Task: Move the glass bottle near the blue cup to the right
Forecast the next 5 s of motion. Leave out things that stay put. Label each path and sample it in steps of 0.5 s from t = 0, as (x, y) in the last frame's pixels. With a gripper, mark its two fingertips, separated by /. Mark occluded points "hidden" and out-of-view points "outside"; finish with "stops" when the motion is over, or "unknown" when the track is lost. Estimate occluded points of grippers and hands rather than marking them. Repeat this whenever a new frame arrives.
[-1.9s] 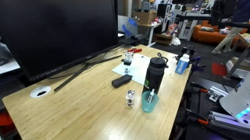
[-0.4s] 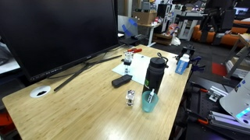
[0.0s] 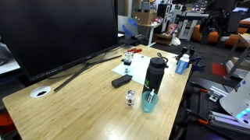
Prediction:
gripper: (202, 45)/(218, 48) (191, 67)/(209, 76) (191, 65)/(209, 74) (178, 66)/(195, 77) (153, 80)/(165, 95) (146, 84)/(156, 100) (142, 81)/(151, 96) (130, 80)/(133, 93) (125, 78)/(126, 90) (126, 79)/(126, 91) (130, 84)/(130, 95)

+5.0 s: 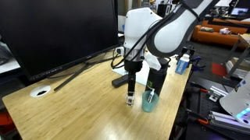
small clear glass bottle: (130, 98) (131, 98) (130, 96) (128, 96) (121, 93) (115, 77) (122, 52) (141, 34) (153, 24) (155, 24) (159, 27)
gripper: (130, 84)/(130, 95) (133, 88)/(133, 99) (131, 91)/(131, 99) (129, 94)/(129, 98) (121, 93)/(121, 98) (114, 76)/(114, 81) (121, 49)/(119, 52) (144, 32)/(142, 33) (155, 23)/(152, 22) (156, 24)/(152, 24) (160, 27)/(156, 26)

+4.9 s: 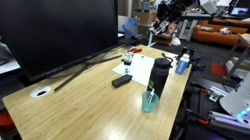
small clear glass bottle: (159, 27) (163, 26) (165, 36) (167, 47) (170, 57) (172, 66) hidden hidden (166, 77) (167, 80) (167, 81)
gripper: (159, 27)/(155, 26) (163, 26)/(158, 25) (164, 32)/(158, 32) (167, 51)/(162, 52) (172, 62)/(167, 63) (173, 67)/(167, 68) (167, 68)/(162, 70) (162, 70)/(157, 71) (167, 77)/(162, 79) (168, 81)/(163, 83) (168, 78)/(160, 81)

